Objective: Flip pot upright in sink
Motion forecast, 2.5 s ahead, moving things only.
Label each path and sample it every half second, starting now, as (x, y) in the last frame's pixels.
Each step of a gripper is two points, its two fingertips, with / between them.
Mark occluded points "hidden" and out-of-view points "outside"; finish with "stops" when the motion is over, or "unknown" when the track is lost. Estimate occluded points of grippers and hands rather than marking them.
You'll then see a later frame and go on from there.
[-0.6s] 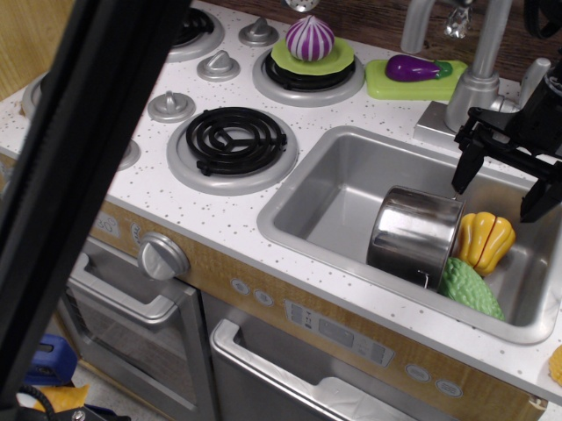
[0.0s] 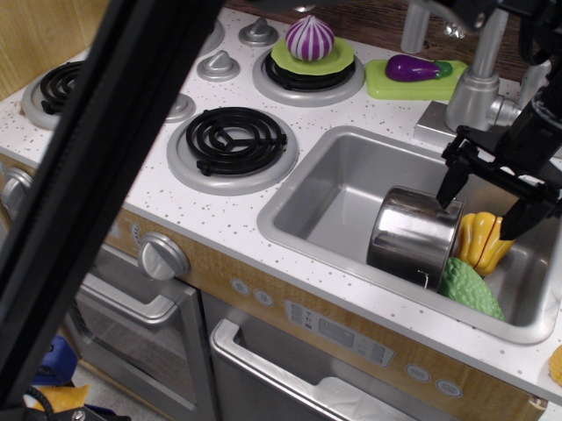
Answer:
silver metal pot: (416, 238) (416, 238) (415, 238) (406, 237) (404, 239) (407, 243)
black robot gripper: (442, 206)/(503, 239) (424, 190)/(477, 228) (404, 191)/(452, 236) (388, 194)/(431, 236) (361, 210)/(403, 249) (349, 221)/(399, 255)

